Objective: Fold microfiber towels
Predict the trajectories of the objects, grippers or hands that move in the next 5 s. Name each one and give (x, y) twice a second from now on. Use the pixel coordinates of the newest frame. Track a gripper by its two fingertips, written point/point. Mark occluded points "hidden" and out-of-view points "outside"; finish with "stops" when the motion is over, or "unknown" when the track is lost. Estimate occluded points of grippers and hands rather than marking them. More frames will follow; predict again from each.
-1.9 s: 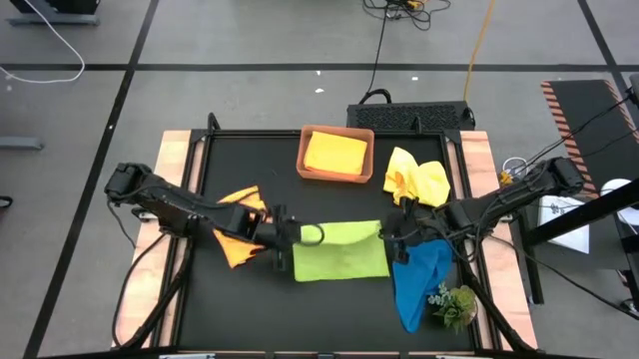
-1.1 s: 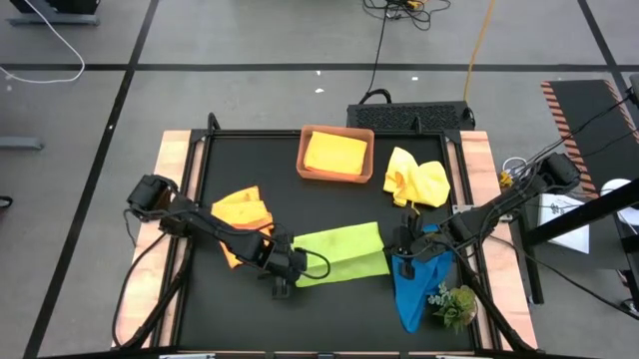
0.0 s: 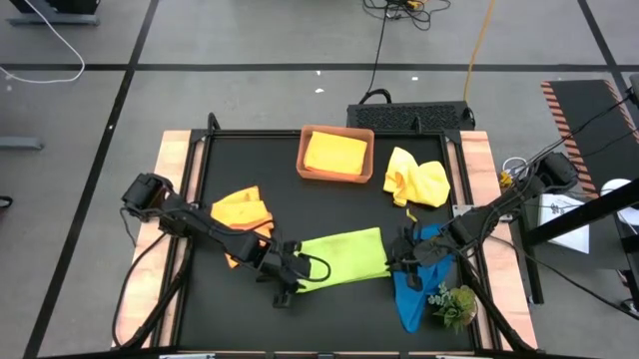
left gripper: (298, 290)/(308, 275) (303, 274)/(312, 261) (316, 256)/(329, 250) (323, 250)/(337, 244) (330, 245)/(345, 239) (339, 235)/(352, 230) (353, 230)/(357, 220) (365, 233)/(364, 220) (367, 235)/(367, 222) stops
right gripper: (386, 270)/(384, 262) (377, 256)/(377, 245) (382, 241)/(376, 235) (382, 238)/(376, 232) (381, 235)/(375, 229) (374, 228)/(371, 224) (369, 224)/(367, 222) (368, 226)/(366, 224) (368, 228)/(366, 226) (368, 228)/(366, 226) (368, 235)/(366, 231)

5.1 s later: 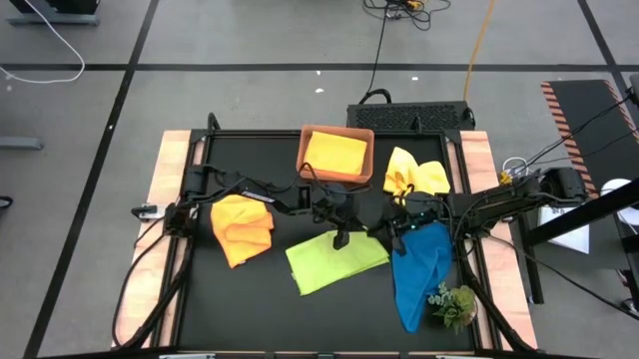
green microfiber towel: (337, 257) (335, 252) (336, 252) (341, 257) (346, 262) (350, 288) (346, 286) (341, 254) (343, 246) (343, 244) (344, 249)
left gripper: (365, 229)/(365, 226) (361, 224)/(362, 221) (355, 227)/(356, 225) (348, 236)/(349, 234) (341, 245)/(341, 243) (332, 270)/(333, 268) (325, 258)/(325, 256) (319, 217)/(319, 215) (321, 217)/(321, 215) (321, 225)/(321, 223) (321, 252)/(321, 250)
right gripper: (368, 236)/(366, 232) (381, 238)/(379, 234) (383, 244)/(382, 240) (380, 253)/(379, 250) (377, 263)/(376, 260) (379, 278)/(378, 276) (372, 260)/(371, 258) (361, 221)/(361, 218) (361, 215)/(361, 213) (362, 225)/(362, 223) (364, 247)/(364, 245)

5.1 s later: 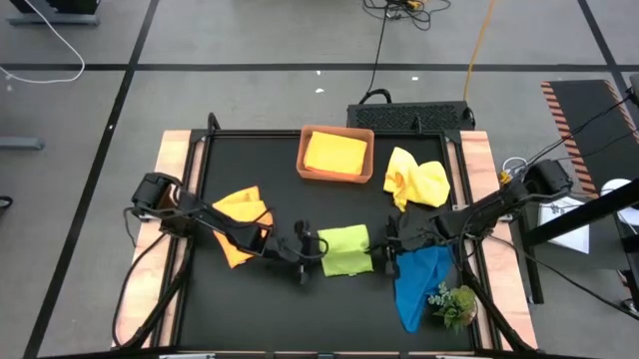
green microfiber towel: (344, 250) (349, 262) (349, 262) (349, 262) (349, 262) (346, 262) (350, 259) (350, 256) (346, 235) (339, 202) (332, 170)
left gripper: (321, 258)/(321, 256) (326, 272)/(326, 269) (329, 266)/(329, 255) (326, 252)/(334, 248) (328, 255)/(337, 250) (327, 250)/(336, 246) (331, 247)/(336, 245) (330, 244)/(333, 242) (326, 223)/(327, 220) (320, 188)/(320, 185) (313, 154)/(313, 151)
right gripper: (364, 252)/(364, 250) (366, 274)/(367, 267) (368, 265)/(366, 252) (370, 248)/(362, 244) (368, 249)/(360, 247) (366, 250)/(360, 247) (363, 248)/(360, 246) (362, 243)/(360, 241) (359, 221)/(358, 219) (356, 188)/(355, 186) (352, 156)/(352, 153)

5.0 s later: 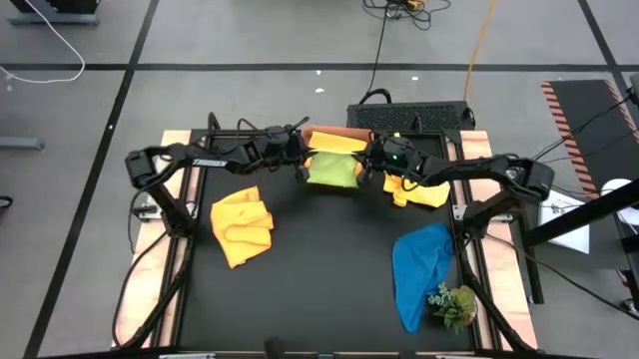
green microfiber towel: (332, 170) (351, 151) (348, 150) (347, 184) (348, 188) (347, 187) (340, 188) (334, 171) (335, 162) (335, 160) (337, 155)
left gripper: (313, 154)/(313, 151) (307, 151)/(313, 139) (312, 146)/(319, 134) (329, 166)/(329, 150) (332, 200)/(332, 182) (327, 188)/(323, 173) (319, 179)/(319, 177) (315, 158)/(315, 155) (316, 145)/(318, 142) stops
right gripper: (352, 156)/(352, 153) (371, 150)/(370, 142) (365, 143)/(364, 140) (361, 166)/(361, 163) (360, 175)/(360, 172) (360, 175)/(360, 172) (357, 177)/(357, 174) (352, 158)/(352, 155) (354, 149)/(354, 146) stops

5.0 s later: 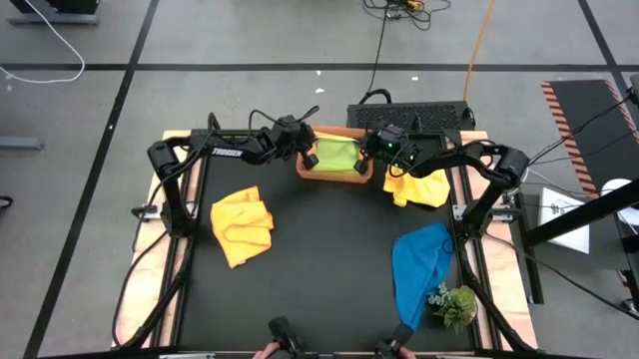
blue microfiber towel: (419, 271) (419, 271) (419, 271) (419, 271) (419, 271) (419, 271) (418, 272) (394, 263) (362, 257) stops
left gripper: (316, 141)/(318, 138) (308, 148)/(313, 136) (305, 141)/(310, 127) (326, 204)/(326, 194) (321, 242)/(321, 233) (325, 248)/(325, 239) (330, 239)/(329, 231) (332, 233)/(332, 224) (332, 234)/(332, 226) (336, 247)/(336, 237) (348, 237)/(349, 217)
right gripper: (355, 145)/(354, 142) (361, 153)/(359, 143) (367, 149)/(361, 138) (358, 168)/(363, 165) (378, 210)/(381, 195) (378, 211)/(382, 207) (381, 212)/(383, 210) (374, 236)/(374, 233) (371, 240)/(370, 237) stops

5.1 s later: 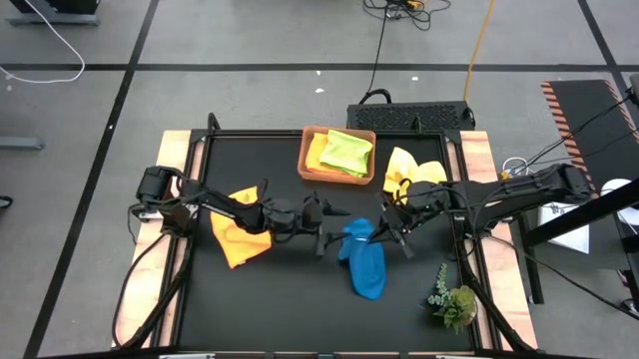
blue microfiber towel: (363, 256) (363, 257) (363, 256) (363, 256) (363, 256) (363, 255) (361, 254) (348, 250) (306, 226) (299, 260) (302, 261)
left gripper: (350, 234)/(351, 213) (350, 246)/(351, 225) (347, 244)/(348, 241) (338, 267)/(340, 264) (343, 265)/(347, 259) (338, 251)/(342, 247) (345, 248)/(339, 239) (329, 230)/(329, 227) (294, 211)/(294, 208) (299, 266)/(300, 263) (299, 293)/(300, 290)
right gripper: (368, 241)/(367, 238) (364, 242)/(363, 239) (363, 242)/(362, 239) (363, 242)/(362, 239) (363, 242)/(362, 239) (361, 236)/(360, 233) (360, 230)/(359, 227) (357, 229)/(357, 226) (359, 233)/(355, 226) (354, 236)/(350, 227) (336, 243)/(332, 234)

